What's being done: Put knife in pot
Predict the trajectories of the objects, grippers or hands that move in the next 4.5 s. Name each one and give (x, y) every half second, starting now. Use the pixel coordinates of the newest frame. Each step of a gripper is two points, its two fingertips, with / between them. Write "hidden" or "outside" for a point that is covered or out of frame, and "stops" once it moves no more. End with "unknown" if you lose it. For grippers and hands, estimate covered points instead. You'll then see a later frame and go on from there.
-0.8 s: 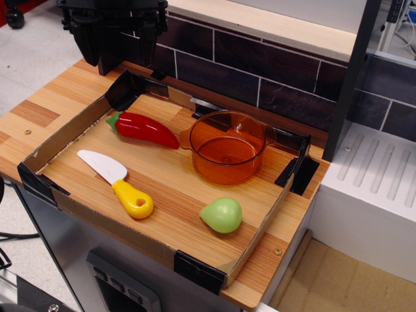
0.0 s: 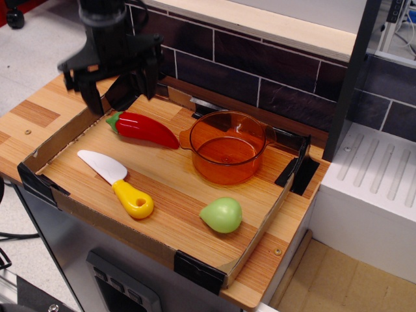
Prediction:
toy knife with yellow handle and white blade: (118, 183) (118, 183) (118, 183) (118, 183) (118, 185) (132, 169) (156, 140) (179, 111) (195, 98) (208, 127)
black robot gripper: (98, 114)/(150, 98) (96, 155)/(147, 135) (96, 192)/(147, 171) (103, 212)/(152, 192) (110, 214)/(146, 199) (131, 197)/(157, 183) (162, 168)/(182, 154) (193, 139)/(207, 125) (214, 126)/(223, 111) (208, 133)/(229, 108)

